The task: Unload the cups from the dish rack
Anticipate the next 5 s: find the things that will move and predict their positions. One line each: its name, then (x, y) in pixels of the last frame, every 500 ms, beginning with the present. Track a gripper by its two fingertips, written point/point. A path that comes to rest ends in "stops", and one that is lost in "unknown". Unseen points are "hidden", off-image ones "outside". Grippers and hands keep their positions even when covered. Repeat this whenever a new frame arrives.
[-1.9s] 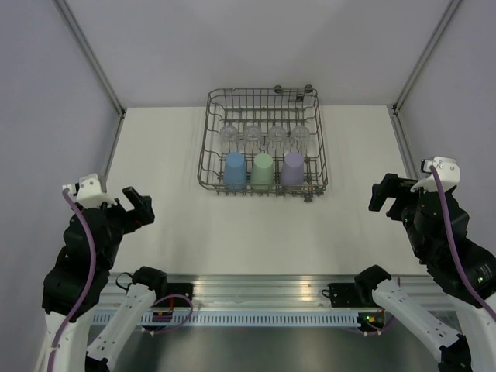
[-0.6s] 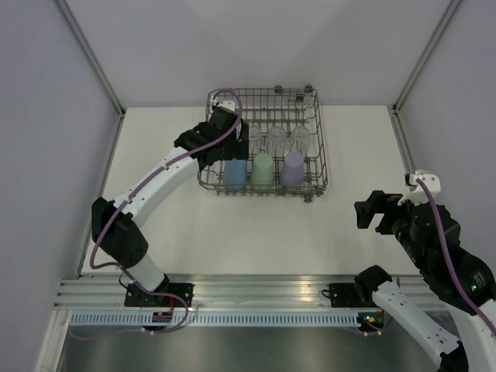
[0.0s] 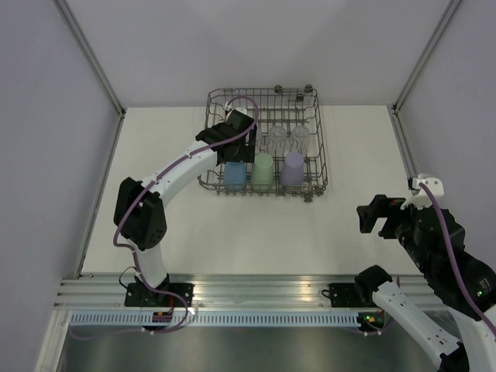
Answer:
blue plastic cup: (235, 171) (235, 171) (235, 171) (234, 162) (240, 150) (263, 158) (280, 171) (287, 173) (295, 171) (303, 170) hidden
robot's left gripper: (223, 155)/(247, 157) (223, 158)/(244, 160) (225, 163)/(243, 165) (222, 156)/(241, 157) (211, 139)/(231, 139) (242, 153)/(250, 155) (261, 164)/(259, 164) (264, 166)/(261, 166) (263, 171)/(265, 167) (214, 171)/(232, 163) (175, 179)/(202, 178)
robot's right gripper: (359, 207)/(391, 207) (358, 207)/(390, 207) (357, 208)/(389, 207) (355, 207)/(387, 207) (337, 203)/(364, 200) (301, 196)/(314, 185) (298, 186)/(303, 176) (297, 175)/(297, 175) (301, 176)/(301, 176) (310, 177)/(310, 177) (321, 174)/(321, 174)

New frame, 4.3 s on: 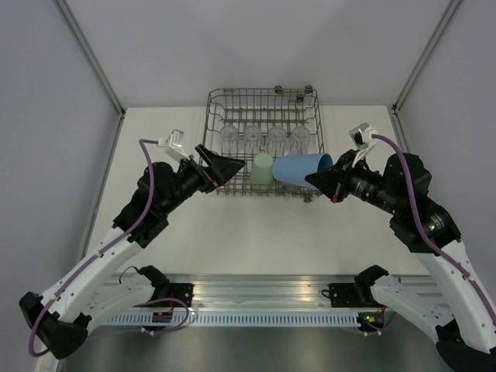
blue plastic cup: (303, 170) hidden hidden hidden (225, 219) (227, 210) stops
robot's left gripper: (230, 169)/(244, 161) (188, 175)/(213, 172) (162, 189)/(190, 187) (135, 195)/(164, 187) (119, 202)/(146, 190) (119, 203)/(147, 191) (120, 203)/(147, 191) (120, 203)/(148, 190) (138, 198)/(167, 190) (145, 195)/(175, 190) (148, 195)/(178, 190)
robot's right gripper: (308, 176)/(308, 176) (319, 174)/(319, 174) (301, 190)/(301, 190) (241, 225)/(241, 225) (220, 228)/(220, 228) (220, 216)/(220, 215) (216, 216)/(223, 205) (211, 203)/(229, 179) (248, 164)/(274, 150) (255, 152)/(282, 144) (251, 161)/(276, 153)

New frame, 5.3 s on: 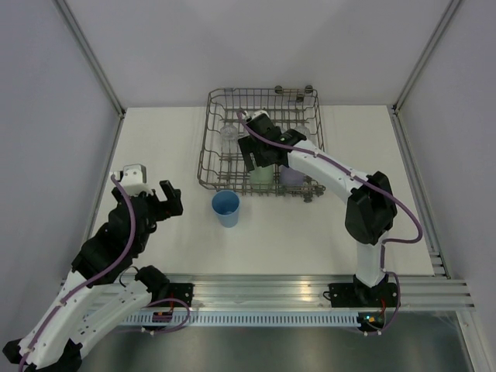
green plastic cup: (262, 171) (262, 171) (261, 171) (260, 163) (267, 149) (283, 157) (280, 167) (278, 171) (276, 161) (278, 159) (269, 178)
robot's left gripper: (149, 194)/(179, 190) (149, 194)/(179, 190) (149, 194)/(179, 190) (155, 194)/(184, 191) (203, 178)/(223, 183) (250, 172)/(250, 180) (257, 177)/(251, 183) (255, 183)/(255, 183) (256, 174)/(256, 174) (273, 161)/(273, 161) (275, 193)/(275, 193)
robot's right gripper: (253, 164)/(276, 156) (255, 165)/(274, 158) (255, 166)/(272, 160) (257, 152)/(275, 146) (277, 143)/(296, 136) (300, 158)/(315, 148) (297, 170)/(307, 157) (298, 170)/(307, 158) (299, 172)/(319, 159) (335, 169)/(364, 163) (353, 177)/(386, 173)

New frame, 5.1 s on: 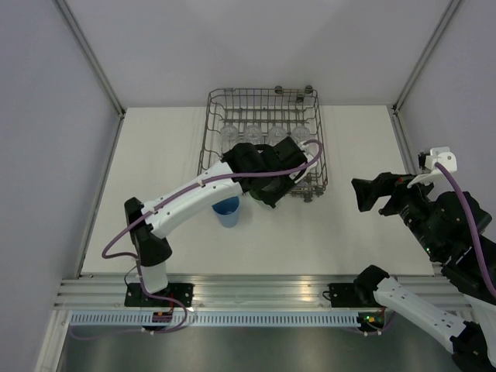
green plastic cup: (265, 186) (263, 207) stops
robot's left gripper: (273, 200)/(273, 200) (272, 215)/(272, 215) (272, 219)/(272, 219) (272, 218)/(272, 218) (273, 220)/(273, 220) (270, 217)/(270, 218) (266, 213)/(272, 223) (262, 191)/(277, 216) (200, 149)/(231, 157) (168, 171)/(200, 175) (173, 173)/(204, 179)
robot's right gripper: (354, 179)/(387, 174) (355, 183)/(389, 179) (355, 187)/(388, 181) (354, 187)/(387, 181) (353, 187)/(385, 181) (351, 187)/(383, 180) (350, 187)/(382, 180) (347, 184)/(379, 179) (309, 178)/(340, 173) (286, 176)/(312, 169) (283, 167)/(306, 162)

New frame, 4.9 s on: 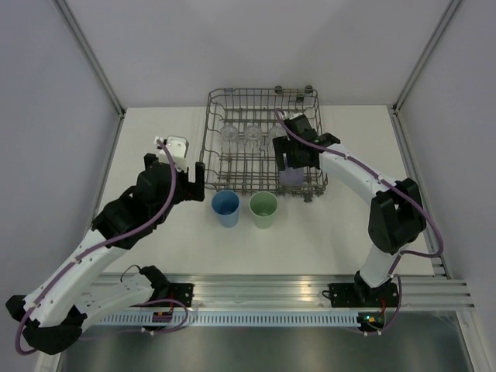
purple plastic cup: (292, 170) (292, 169) (298, 157) (311, 144) (317, 154) (314, 158) (314, 161) (328, 146) (321, 164) (307, 193) (301, 209)
robot's left gripper: (171, 172)/(203, 177) (179, 175)/(209, 183) (203, 169)/(231, 178) (253, 156)/(266, 172) (283, 159)/(277, 175) (288, 169)/(282, 174) (287, 173)/(287, 173) (308, 156)/(308, 156) (316, 187)/(316, 187) (305, 212)/(305, 212) (302, 220)/(302, 220)
robot's right gripper: (283, 166)/(307, 161) (285, 162)/(303, 158) (294, 145)/(314, 142) (320, 139)/(342, 135) (333, 160)/(350, 147) (330, 164)/(343, 148) (327, 165)/(342, 148) (351, 156)/(383, 150) (417, 157)/(456, 166) (418, 163)/(458, 173) (412, 164)/(452, 172)

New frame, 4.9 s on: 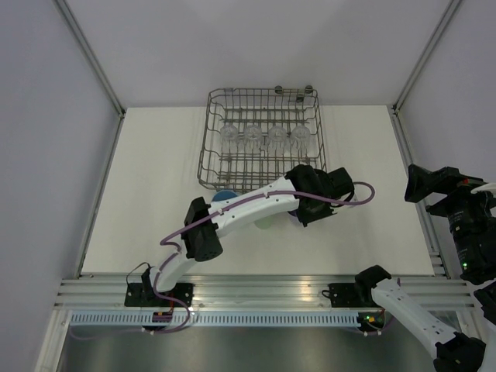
robot's left gripper: (302, 219)/(302, 219) (300, 223)/(300, 223) (300, 222)/(302, 227) (302, 212)/(308, 232) (309, 183)/(322, 211) (242, 139)/(269, 151) (168, 156)/(198, 153) (151, 183)/(181, 180) (159, 185)/(189, 184) (166, 185)/(195, 185) (169, 185)/(198, 186)
robot's right gripper: (413, 164)/(454, 172) (408, 166)/(448, 173) (404, 168)/(444, 173) (402, 168)/(442, 173) (406, 170)/(446, 174) (376, 163)/(413, 166) (310, 154)/(339, 152) (293, 143)/(318, 140) (292, 136)/(315, 133) (292, 133)/(313, 130) (294, 135)/(311, 132)

